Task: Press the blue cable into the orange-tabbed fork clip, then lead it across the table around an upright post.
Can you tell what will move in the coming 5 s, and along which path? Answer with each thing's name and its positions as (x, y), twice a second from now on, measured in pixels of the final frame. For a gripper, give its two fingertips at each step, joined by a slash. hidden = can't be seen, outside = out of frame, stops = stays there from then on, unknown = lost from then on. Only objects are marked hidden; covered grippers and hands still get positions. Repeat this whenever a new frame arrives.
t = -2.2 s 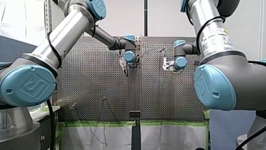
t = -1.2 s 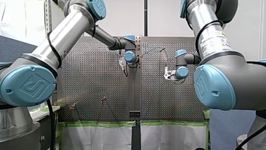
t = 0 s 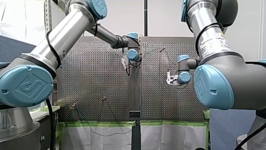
blue cable: (134, 95) (138, 94) (141, 91) (141, 89) (141, 88) (140, 88) (141, 88) (142, 89) (143, 90) stops
left gripper: (138, 58)/(140, 58) (141, 55)/(143, 55) (143, 50)/(145, 50) (144, 50)/(146, 50) (146, 51)/(148, 51) (148, 52)/(150, 52) (153, 51)/(155, 51) (157, 50)/(158, 51) (159, 51)/(161, 52) (159, 50)/(160, 50) (158, 49)/(160, 49)
right gripper: (174, 76)/(176, 76) (175, 82)/(177, 82) (175, 91)/(177, 91) (177, 100)/(179, 100) (178, 108)/(180, 108) (179, 116)/(181, 116) stops

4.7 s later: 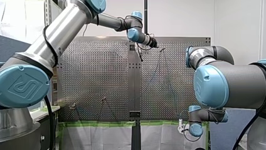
left gripper: (158, 48)/(160, 48) (158, 50)/(160, 50) (157, 51)/(159, 51) (155, 50)/(158, 50) (153, 49)/(156, 48) (152, 49)/(155, 49) (157, 47)/(160, 47) (160, 48)/(163, 48) (161, 53)/(165, 53) (161, 58)/(165, 58) (158, 60)/(162, 60)

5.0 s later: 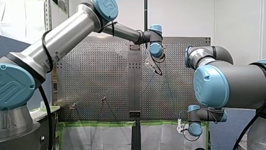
left gripper: (158, 60)/(162, 60) (154, 59)/(157, 59) (154, 56)/(157, 56) (152, 55)/(155, 55) (150, 65)/(153, 65) (147, 72)/(150, 73) (143, 79)/(147, 79) (139, 84)/(142, 85) (134, 89)/(138, 90) (130, 95)/(133, 96) (126, 100)/(129, 102)

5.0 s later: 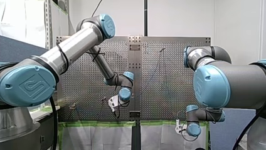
left gripper: (126, 100)/(129, 102) (123, 105)/(126, 106) (121, 110)/(124, 111) (119, 111)/(122, 112) (117, 111)/(120, 112) (114, 111)/(117, 112) (112, 111)/(115, 112) (110, 111)/(113, 112) (108, 111)/(111, 112) (106, 110)/(109, 111) (103, 109)/(106, 110)

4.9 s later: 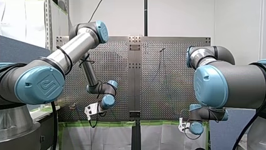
left gripper: (103, 109)/(106, 110) (101, 107)/(105, 109) (101, 106)/(104, 107) (99, 107)/(102, 108) (98, 105)/(102, 106) (98, 103)/(101, 104) (97, 104)/(101, 105) stops

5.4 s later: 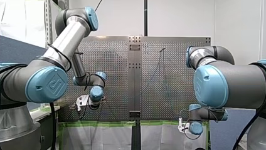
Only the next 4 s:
left gripper: (96, 105)/(99, 106) (92, 114)/(95, 115) (92, 112)/(95, 114) (95, 110)/(98, 111) stops

